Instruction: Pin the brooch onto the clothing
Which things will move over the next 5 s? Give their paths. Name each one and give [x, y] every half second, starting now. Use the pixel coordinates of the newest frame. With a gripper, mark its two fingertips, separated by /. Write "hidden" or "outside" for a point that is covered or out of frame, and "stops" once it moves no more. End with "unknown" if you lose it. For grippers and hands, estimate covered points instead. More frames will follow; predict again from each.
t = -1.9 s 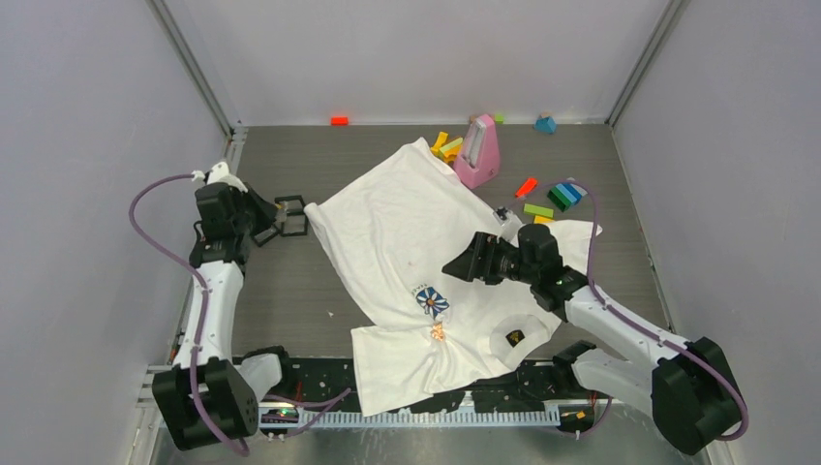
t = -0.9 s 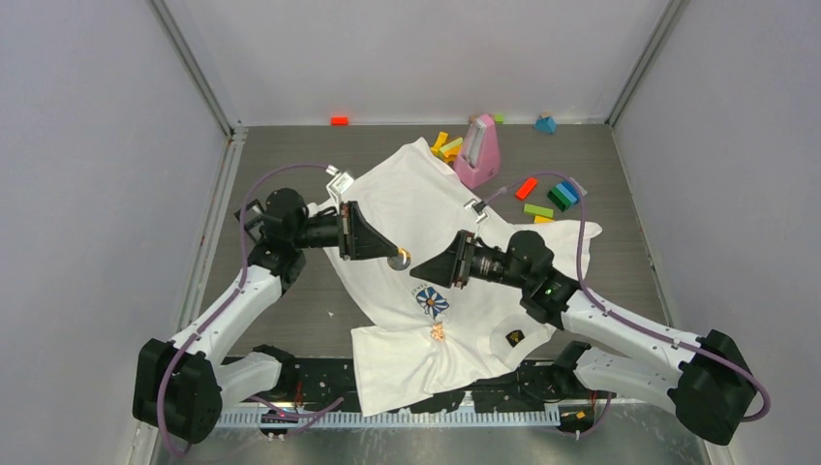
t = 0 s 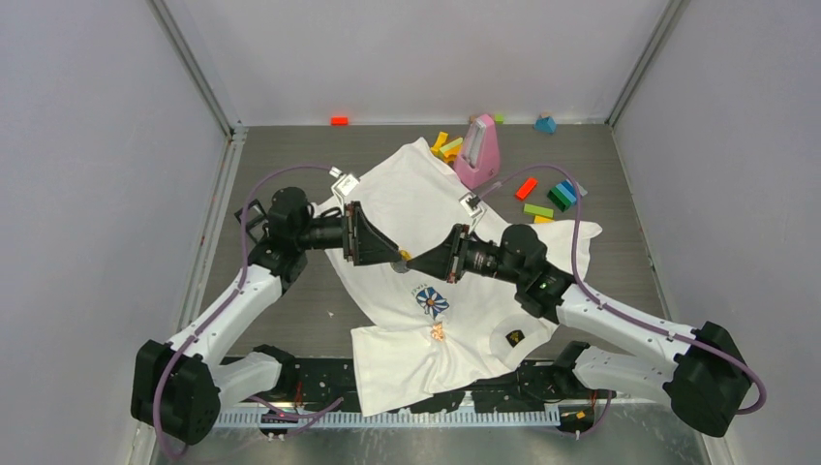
round brooch: [402, 261] [418, 254] [411, 256] [407, 257] [408, 257] [413, 264] [410, 290] [410, 299] [411, 301] [414, 273] [417, 241]
robot's left gripper: [398, 247]/[401, 255] [373, 243]/[392, 236] [392, 261]/[411, 250] [406, 257]/[411, 254] [414, 256]/[415, 255] [406, 254]/[407, 254] [403, 284]/[403, 284] [406, 297]/[406, 298] [407, 296]/[407, 297] [407, 268]/[415, 282] [407, 241]/[413, 244]
robot's right gripper: [409, 263]/[409, 263] [425, 257]/[425, 257] [410, 262]/[410, 262] [411, 261]/[411, 261] [406, 270]/[418, 260] [427, 260]/[450, 245] [420, 286]/[426, 277] [417, 294]/[419, 291] [417, 297]/[418, 296] [419, 280]/[419, 280] [426, 239]/[426, 239]

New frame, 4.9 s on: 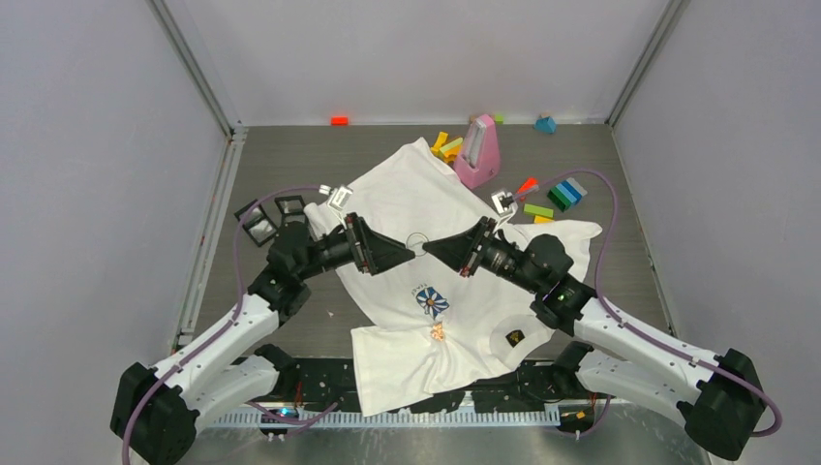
round brooch: [417, 243] [416, 235] [417, 231] [425, 250] [424, 271] [422, 280] [431, 271] [437, 262] stops
robot's left gripper: [405, 246]/[414, 251] [414, 233]/[415, 234] [419, 235]/[419, 235] [426, 254]/[426, 255] [422, 280]/[422, 281] [420, 284]/[420, 285] [424, 270]/[425, 277] [433, 261]/[433, 263] [435, 261]/[435, 262] [436, 262]/[436, 263] [428, 264]/[428, 264]
robot's right gripper: [426, 244]/[426, 244] [423, 236]/[423, 236] [425, 232]/[425, 232] [428, 249]/[439, 242] [423, 270]/[427, 265] [419, 270]/[419, 269] [433, 264]/[433, 264] [439, 251]/[439, 251] [440, 248]/[440, 248] [441, 252]/[443, 250] [437, 267]/[444, 259]

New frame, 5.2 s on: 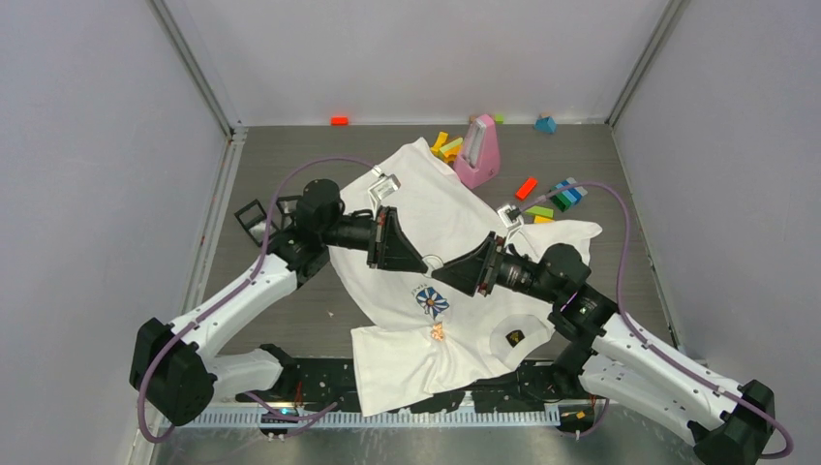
round brooch: [432, 266] [431, 267] [429, 262] [428, 259] [428, 261] [428, 265] [428, 276] [425, 308] hidden hidden hidden
robot's left gripper: [428, 266]/[428, 267] [427, 267]/[427, 268] [427, 265]/[427, 266] [426, 261]/[426, 262] [426, 265]/[426, 265] [426, 268]/[427, 268] [424, 268]/[424, 269] [423, 321]/[424, 322] [436, 343]/[437, 343] stops
robot's right gripper: [434, 272]/[438, 267] [434, 268]/[435, 266] [433, 262]/[434, 261] [432, 259]/[433, 258] [431, 262]/[433, 262] [439, 261]/[446, 259] [447, 261]/[464, 260] [463, 307]/[480, 308] [451, 343]/[466, 340] [450, 340]/[459, 339] [454, 344]/[458, 343]

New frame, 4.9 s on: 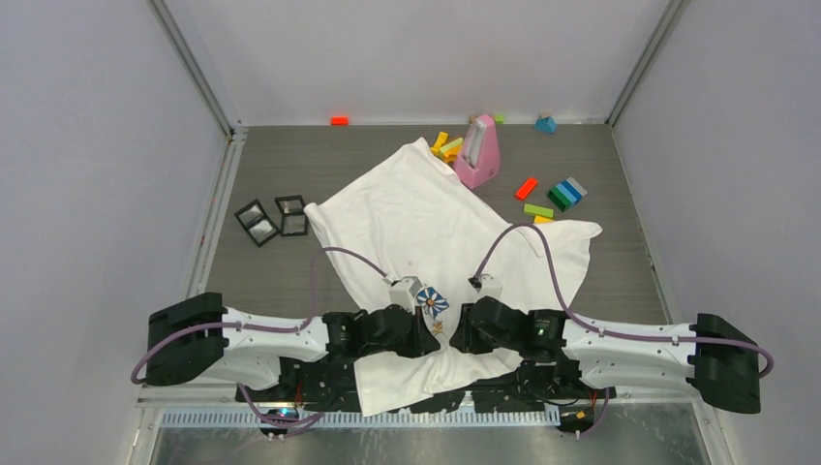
robot's right gripper: [452, 342]/[459, 341] [456, 345]/[458, 344] [458, 334]/[458, 334] [452, 341]/[452, 341] [449, 342]/[449, 342] [447, 345]/[447, 345] [444, 347]/[444, 347] [442, 348]/[446, 348] [447, 350]/[457, 347] [453, 352]/[453, 352] [451, 354]/[451, 354]

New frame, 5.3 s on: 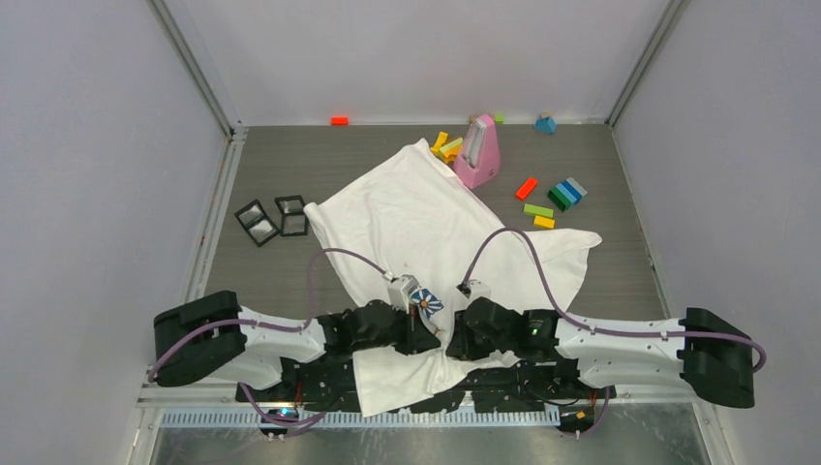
robot's right gripper: [448, 353]/[453, 352] [443, 354]/[458, 346] [448, 353]/[461, 343] [440, 352]/[448, 346] [439, 352]/[445, 346] [442, 350]/[447, 343] [442, 348]/[445, 345] [442, 348]/[444, 346] [441, 347]/[443, 346] [443, 343]/[446, 342] [448, 337]/[456, 335]

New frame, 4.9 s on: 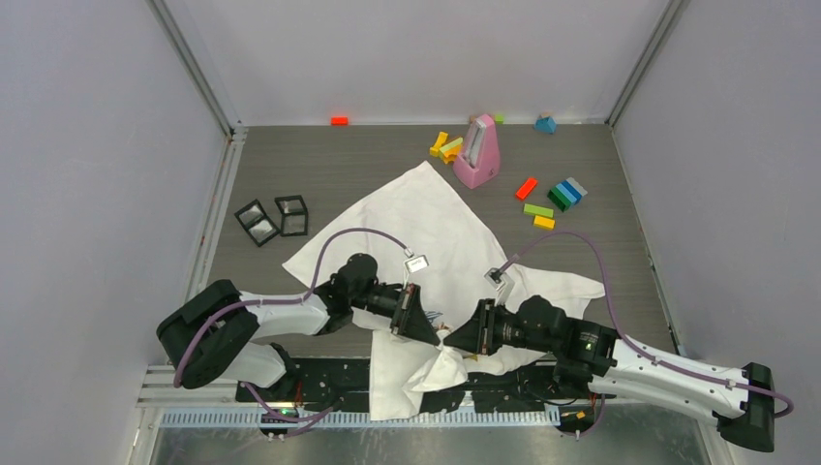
round brooch: [443, 339] [444, 356] [443, 359] [443, 361] [444, 361] [452, 339] [472, 311] [472, 311] [472, 311] [470, 322] [449, 343]
white T-shirt: [434, 286] [434, 288] [435, 288] [436, 287] [436, 284] [441, 266] [449, 257] [449, 257] [448, 257] [444, 262] [432, 274]
black hinged display box: [291, 216] [291, 216] [291, 216] [291, 216] [291, 216] [287, 201] [282, 191] stops
long lime green brick: [539, 211] [539, 211] hidden hidden [539, 211] [538, 209] [535, 194] stops
short yellow brick: [544, 222] [544, 222] hidden hidden [544, 222] [544, 221] [548, 202] [548, 202] [548, 202] [548, 202] hidden
dark blue block: hidden hidden hidden hidden hidden [589, 267] [604, 247] [604, 247] [604, 247] hidden hidden
robot's left gripper: [440, 342]/[440, 342] [422, 331]/[436, 341] [329, 272]/[359, 259] [328, 273]/[358, 257] [358, 240]/[387, 227] [362, 208]/[388, 192] [362, 189]/[390, 178] [379, 200]/[412, 200] [400, 305]/[431, 316] [393, 325]/[422, 334] [368, 347]/[399, 351]
robot's right gripper: [446, 339]/[449, 338] [455, 315]/[481, 312] [490, 263]/[520, 271] [524, 266]/[551, 281] [554, 276]/[561, 284] [564, 239]/[564, 239] [575, 216]/[577, 218] [581, 200]/[601, 225] [526, 232]/[550, 251] [502, 236]/[527, 253] [505, 233]/[529, 250]

